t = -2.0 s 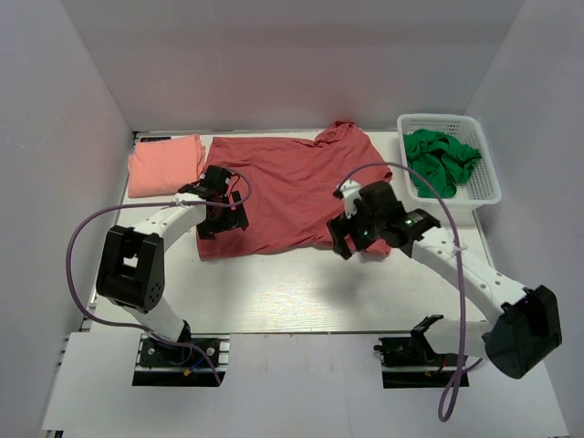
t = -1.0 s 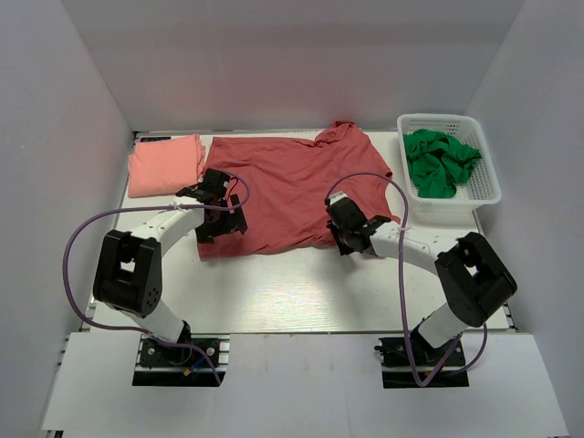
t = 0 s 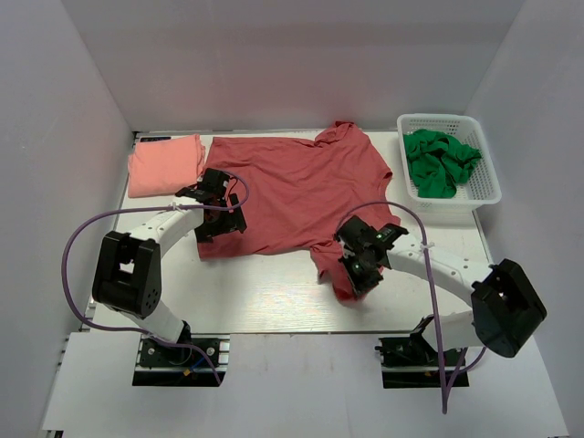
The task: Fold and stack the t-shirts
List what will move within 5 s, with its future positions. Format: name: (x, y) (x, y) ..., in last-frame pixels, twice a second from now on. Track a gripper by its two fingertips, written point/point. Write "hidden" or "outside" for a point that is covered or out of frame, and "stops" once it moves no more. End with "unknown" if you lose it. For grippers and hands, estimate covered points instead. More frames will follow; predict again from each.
red t-shirt: (300, 200) (303, 210) (303, 210) (303, 210) (303, 210) (305, 210) (305, 210) (305, 210) (305, 216) stops
robot's left gripper: (213, 240)/(240, 231) (212, 241)/(239, 233) (181, 263)/(205, 246) (193, 266)/(206, 255) (199, 259)/(199, 259) (196, 256)/(196, 256) (201, 256)/(201, 256) (202, 257)/(202, 257) (201, 260)/(201, 260) (201, 273)/(201, 273) (208, 228)/(208, 228)
robot's right gripper: (355, 296)/(355, 296) (342, 304)/(368, 295) (345, 254)/(374, 254) (352, 258)/(380, 263) (357, 263)/(384, 270) (363, 262)/(390, 268) (353, 278)/(380, 281) (351, 317)/(375, 322) (367, 320)/(367, 320) (372, 338)/(372, 338) (355, 264)/(355, 264)

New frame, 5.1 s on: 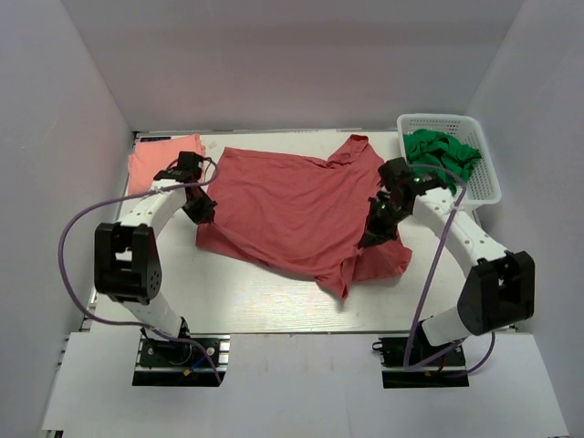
red t-shirt: (308, 214) (306, 204) (306, 198) (305, 196) (305, 195) (305, 195) (303, 199) (303, 230) stops
robot's left gripper: (210, 221)/(210, 221) (213, 203)/(213, 203) (212, 195)/(212, 195) (212, 190)/(212, 190) (207, 187)/(228, 171) (215, 221)/(237, 206) (204, 230)/(226, 214) (200, 270)/(223, 252) (199, 238)/(222, 221) (196, 228)/(220, 211) (193, 229)/(217, 212)
robot's right gripper: (360, 247)/(360, 247) (382, 212)/(382, 212) (387, 196)/(387, 196) (385, 189)/(385, 189) (359, 167)/(382, 177) (358, 228)/(380, 238) (372, 229)/(390, 244) (377, 259)/(397, 274) (362, 252)/(384, 262) (345, 256)/(366, 265) (352, 258)/(352, 258)

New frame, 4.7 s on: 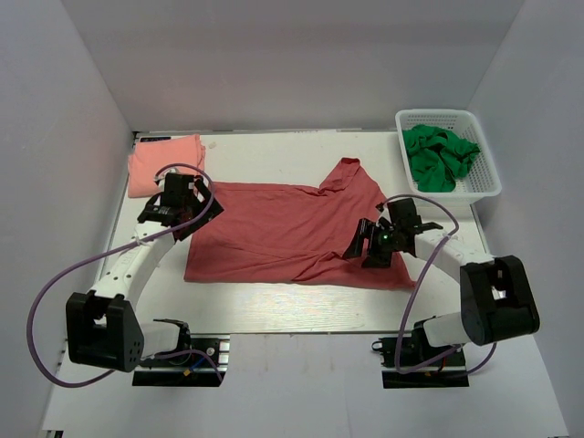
robot's left gripper: (194, 228)/(218, 211) (193, 229)/(217, 212) (192, 230)/(216, 212) (192, 230)/(216, 213) (194, 224)/(218, 208) (199, 195)/(222, 182) (205, 186)/(216, 180) (210, 183)/(210, 183) (209, 186)/(209, 186) (203, 187)/(203, 187) (197, 195)/(197, 195)
robot's right gripper: (344, 257)/(361, 264) (353, 254)/(353, 254) (345, 228)/(345, 228) (332, 219)/(332, 219) (311, 201)/(333, 201) (327, 165)/(351, 168) (335, 158)/(358, 163) (343, 160)/(363, 164) (351, 155)/(351, 155) (366, 152)/(366, 152) (386, 190)/(386, 190)

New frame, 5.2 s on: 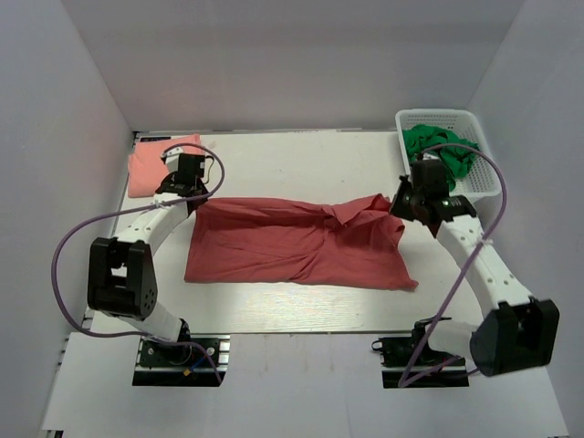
red t-shirt: (299, 243) (301, 249) (301, 251) (301, 251) (299, 255) (302, 257) (303, 257) (305, 257) (294, 253) (292, 263) (293, 262)
robot's left gripper: (196, 197)/(196, 197) (197, 211)/(197, 211) (180, 239)/(202, 223) (211, 223)/(233, 206) (211, 243)/(234, 227) (191, 251)/(213, 235) (208, 223)/(233, 209) (259, 248)/(285, 246) (259, 278)/(285, 278) (299, 298)/(322, 305) (296, 253)/(323, 262)
robot's right gripper: (392, 208)/(392, 208) (391, 240)/(391, 240) (376, 277)/(401, 291) (356, 233)/(379, 242) (344, 261)/(365, 270) (349, 254)/(372, 264) (363, 226)/(390, 233) (368, 249)/(394, 260) (352, 220)/(377, 228) (299, 164)/(319, 164) (308, 140)/(331, 138)

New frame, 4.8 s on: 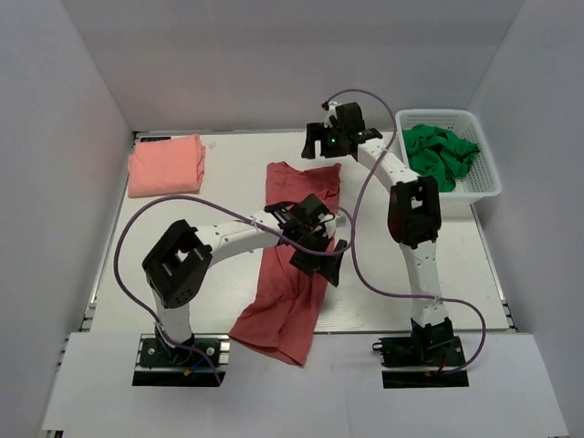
red t-shirt: (292, 264) (293, 261) (294, 258) (305, 230) (311, 215) (311, 215) (311, 215) (311, 216) (315, 206) (315, 194) (314, 186)
robot's left gripper: (314, 275)/(337, 284) (220, 230)/(252, 224) (204, 239)/(233, 229) (229, 248)/(257, 242) (248, 270)/(274, 266) (253, 288)/(276, 286) (264, 290)/(275, 290) (272, 291)/(272, 291) (279, 267)/(279, 267) (291, 211)/(291, 211) (293, 179)/(293, 179)
robot's right gripper: (303, 155)/(324, 153) (301, 166)/(326, 164) (294, 213)/(319, 213) (307, 168)/(330, 171) (309, 161)/(333, 161) (332, 285)/(355, 292) (328, 290)/(342, 295) (335, 297)/(335, 297) (332, 282)/(332, 282) (332, 222)/(332, 222) (334, 191)/(334, 191)

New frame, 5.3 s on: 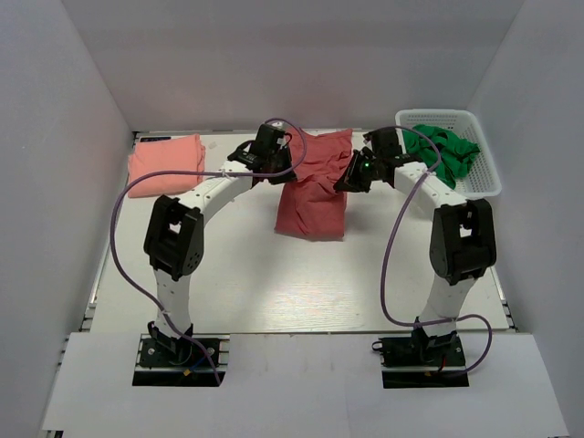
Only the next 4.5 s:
red t-shirt: (314, 185) (315, 183) (315, 183) (315, 183) (315, 183) (313, 193) (313, 212) (316, 214) (319, 207) (320, 190)
robot's left gripper: (295, 178)/(295, 178) (290, 175)/(299, 173) (274, 170)/(298, 166) (266, 232)/(289, 230) (281, 232)/(287, 232) (280, 241)/(280, 241) (272, 252)/(272, 252) (279, 208)/(279, 208) (281, 184)/(281, 184) (281, 165)/(281, 165)
robot's right gripper: (334, 187)/(334, 187) (338, 185)/(340, 186) (335, 172)/(354, 179) (336, 228)/(354, 237) (338, 232)/(341, 234) (342, 237)/(342, 237) (351, 261)/(351, 261) (353, 204)/(353, 204) (351, 182)/(351, 182) (346, 167)/(346, 167)

